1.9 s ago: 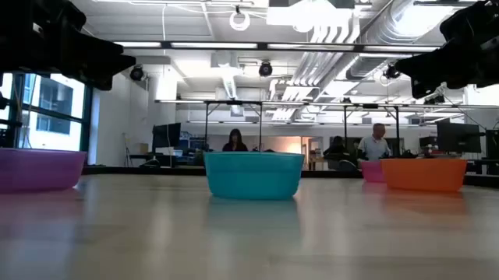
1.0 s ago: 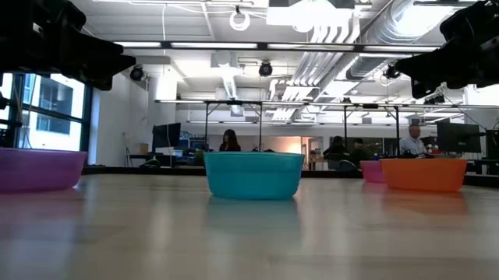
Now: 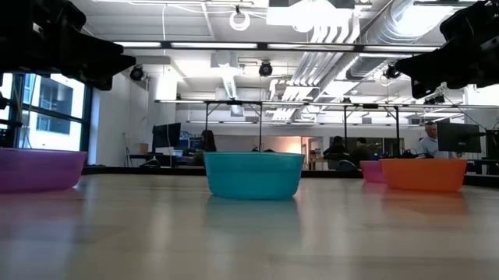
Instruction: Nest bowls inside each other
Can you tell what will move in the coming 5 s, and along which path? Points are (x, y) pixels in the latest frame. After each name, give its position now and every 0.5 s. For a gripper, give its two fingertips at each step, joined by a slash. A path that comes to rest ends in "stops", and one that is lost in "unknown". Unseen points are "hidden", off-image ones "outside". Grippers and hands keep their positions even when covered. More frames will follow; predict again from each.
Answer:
robot's left gripper: (135, 60)/(124, 50) (135, 60)/(124, 50) (135, 60)/(124, 50) (135, 60)/(124, 50) (135, 60)/(124, 50) (135, 60)/(124, 50) (135, 58)/(124, 52) (136, 59)/(126, 50) (136, 57)/(126, 41) (134, 27)/(124, 5) (133, 19)/outside
robot's right gripper: (395, 67)/(395, 67) (395, 67)/(395, 67) (395, 67)/(395, 67) (395, 67)/(395, 67) (396, 66)/(395, 66) (396, 66)/(396, 66) (393, 68)/(393, 68) (391, 69)/(391, 69) (391, 69)/(391, 69) (393, 34)/(393, 34) outside

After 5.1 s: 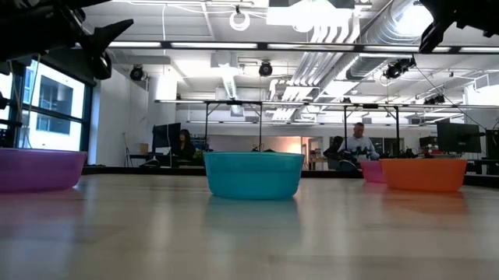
robot's left gripper: (133, 20)/outside (134, 24)/(124, 3) (129, 8)/outside (132, 16)/outside (135, 24)/(125, 2) (139, 48)/(132, 27) (139, 56)/(133, 36) (139, 62)/(132, 41) (138, 71)/(132, 51) stops
robot's right gripper: outside (398, 5)/(398, 5) (397, 7)/(397, 7) outside outside (412, 40)/(412, 40) (422, 66)/(422, 66) (414, 61)/(414, 61) (396, 28)/(393, 35) (401, 39)/(395, 53) (438, 73)/(439, 80)

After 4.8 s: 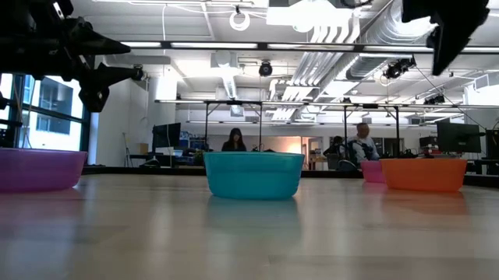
orange bowl: (423, 174) (423, 174) (423, 174) (423, 174) (423, 174) (423, 174) (423, 174) (423, 174) (413, 174) (402, 170) (391, 157)
robot's left gripper: (137, 71)/(131, 52) (137, 76)/(131, 56) (136, 80)/(131, 60) (136, 80)/(131, 60) (137, 81)/(133, 61) stops
robot's right gripper: (442, 67)/(437, 76) (423, 88)/(433, 91) (434, 133)/(438, 134) (432, 154)/(438, 153) (418, 154)/(423, 154) (415, 153)/(419, 154) (415, 158)/(418, 160) (410, 166)/(412, 167) (407, 166)/(408, 167) (405, 164)/(405, 164) (388, 153)/(388, 153)

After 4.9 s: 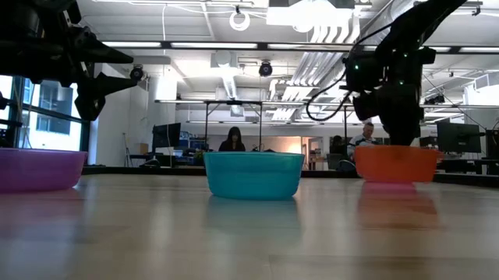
orange bowl: (396, 163) (372, 134) (349, 104) (311, 96) (270, 107) (253, 137) (256, 158) (256, 166) stops
robot's left gripper: (137, 82)/(134, 63) (138, 83)/(135, 64) (138, 84)/(135, 65) (136, 93)/(134, 74) (133, 92)/(129, 73) stops
robot's right gripper: (395, 159)/(395, 159) (372, 121)/(372, 121) (365, 104)/(365, 104) (345, 106)/(345, 106) (293, 111)/(293, 111) (283, 132)/(283, 132) (281, 133)/(285, 134) (302, 135)/(310, 136) (322, 129)/(328, 127) (328, 123)/(334, 123) (351, 126)/(356, 125)

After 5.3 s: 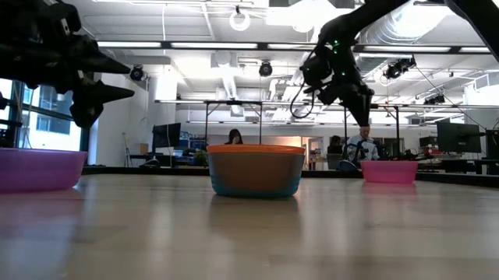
robot's right gripper: (365, 126)/(367, 125) (364, 129)/(367, 130) (395, 155)/(401, 155) (386, 142)/(394, 142) (394, 147)/(400, 147) (396, 151)/(399, 151) (398, 161)/(401, 161) (397, 161)/(400, 161) (398, 162)/(401, 162) (398, 164)/(401, 164) (402, 169)/(404, 169)

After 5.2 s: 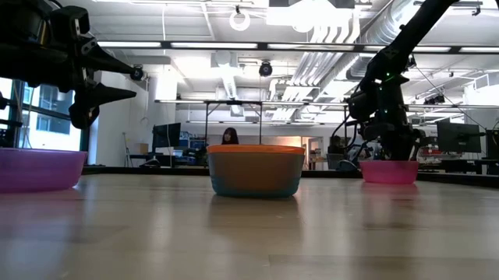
orange bowl: (256, 166) (256, 166) (256, 166) (256, 166) (256, 166) (256, 166) (256, 166) (256, 166) (260, 167) (266, 166) (264, 160)
pink bowl: (389, 172) (376, 159) (341, 128) (315, 99) (307, 93) (292, 92) (267, 97) (254, 114) (261, 139) (267, 151) (266, 152)
teal bowl: (256, 174) (256, 174) (256, 174) (256, 174) (256, 174) (256, 174) (256, 174) (256, 174) (260, 174) (265, 173) (264, 167)
robot's left gripper: (136, 93)/(136, 74) (137, 94)/(136, 74) (137, 93)/(136, 74) (137, 93)/(136, 74) (136, 93)/(136, 74) (136, 93)/(136, 75) (137, 101)/(137, 83) (136, 109)/(137, 92) stops
robot's right gripper: (403, 169)/(403, 169) (391, 152)/(391, 152) (357, 130)/(357, 130) (332, 105)/(332, 105) (330, 99)/(330, 99) (318, 99)/(318, 99) (300, 106)/(300, 106) (294, 119)/(294, 119) (301, 135)/(301, 135) (304, 145)/(304, 145) (301, 153)/(302, 153)

